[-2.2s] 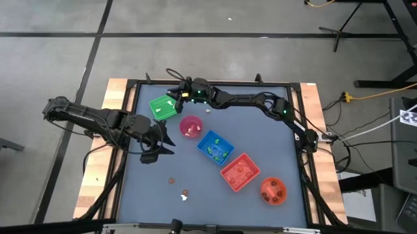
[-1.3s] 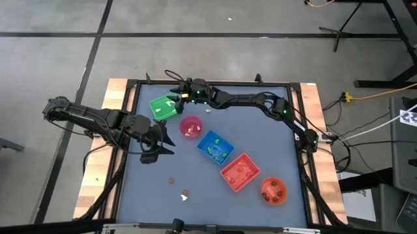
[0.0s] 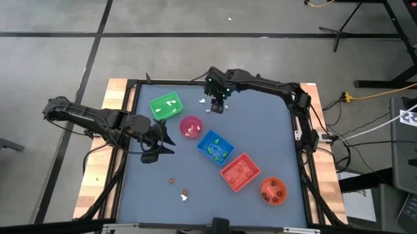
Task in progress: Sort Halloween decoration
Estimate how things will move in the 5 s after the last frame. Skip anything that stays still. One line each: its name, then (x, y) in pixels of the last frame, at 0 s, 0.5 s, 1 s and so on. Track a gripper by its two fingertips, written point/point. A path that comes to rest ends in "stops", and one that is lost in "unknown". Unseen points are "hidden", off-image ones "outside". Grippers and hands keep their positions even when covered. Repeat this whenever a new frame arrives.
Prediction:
small pale skull: (226, 107) hidden hidden hidden hidden hidden hidden hidden hidden hidden (192, 127)
robot's right gripper: (213, 103)/(214, 97) (225, 105)/(226, 99) (224, 107)/(226, 101) (226, 108)/(227, 103) (226, 107)/(227, 104) (226, 107)/(227, 105) (219, 106)/(219, 104) (197, 117)/(197, 115) (187, 122)/(187, 120) stops

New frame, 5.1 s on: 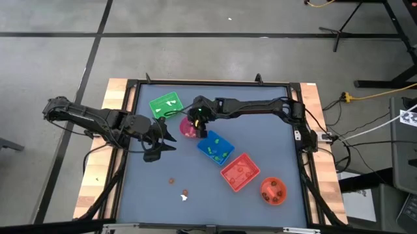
robot's left gripper: (177, 142)/(176, 149) (177, 156)/(176, 163) (181, 178)/(178, 185) (188, 195)/(184, 202) (185, 199)/(182, 206) (186, 198)/(183, 204) (186, 197)/(184, 204) (187, 198)/(184, 204) (186, 198)/(184, 203) stops
robot's right gripper: (189, 125)/(189, 118) (214, 128)/(213, 121) (230, 126)/(230, 119) (245, 134)/(245, 126) (247, 137)/(247, 129) stops

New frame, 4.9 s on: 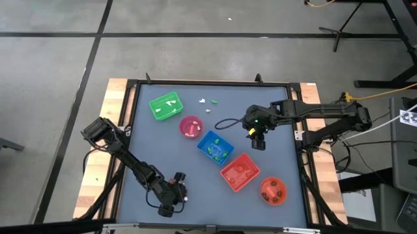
white ghost figure: (184, 198) (185, 198) (185, 198) (188, 197) hidden hidden hidden hidden hidden (170, 104) (170, 104)
robot's left gripper: (187, 197)/(186, 201) (187, 198)/(186, 200) (187, 199)/(186, 201) (189, 199)/(188, 201) (196, 181)/(196, 183) (191, 134)/(191, 136) (173, 110)/(173, 112) (163, 111)/(164, 112) (163, 107)/(165, 109) (163, 104)/(168, 109) (164, 104)/(168, 109)
robot's right gripper: (247, 137)/(247, 130) (247, 137)/(247, 130) (247, 137)/(247, 130) (247, 137)/(247, 130) (246, 137)/(246, 130) (246, 137)/(246, 130) (243, 136)/(243, 129) (239, 135)/(238, 128) (238, 135)/(238, 127) (235, 127)/(236, 119) (219, 113)/(220, 106)

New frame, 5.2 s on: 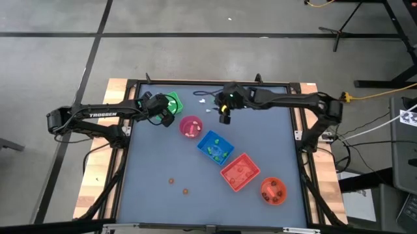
robot's left gripper: (164, 104)/(168, 109) (164, 104)/(169, 108) (165, 103)/(169, 108) (165, 103)/(170, 108) (175, 103)/(179, 108) (196, 104)/(198, 109) (210, 102)/(212, 108) (209, 104)/(211, 109) (209, 108)/(211, 113) stops
robot's right gripper: (214, 108)/(215, 102) (209, 106)/(210, 101) (208, 110)/(209, 104) (210, 111)/(211, 105) (210, 112)/(211, 106) (213, 106)/(213, 100) (227, 104)/(228, 97) (238, 107)/(239, 100) stops

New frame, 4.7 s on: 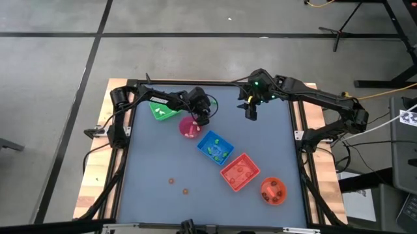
robot's left gripper: (208, 110)/(209, 115) (207, 110)/(209, 115) (208, 111)/(209, 114) (208, 111)/(208, 113) (208, 112)/(208, 113) (208, 110)/(208, 111) (203, 110)/(204, 111) (194, 123)/(195, 124) (193, 124)/(193, 126) (192, 122)/(193, 126) (196, 120)/(198, 126)

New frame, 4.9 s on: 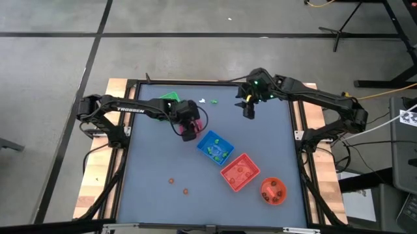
robot's left gripper: (194, 121)/(195, 127) (205, 117)/(206, 123) (200, 111)/(201, 118) (193, 117)/(195, 123) stops
robot's right gripper: (236, 105)/(237, 98) (223, 100)/(225, 93) (212, 97)/(214, 91) (210, 96)/(212, 90) (214, 102)/(215, 97) (215, 103)/(217, 98) (214, 105)/(215, 100) (215, 103)/(216, 100) stops

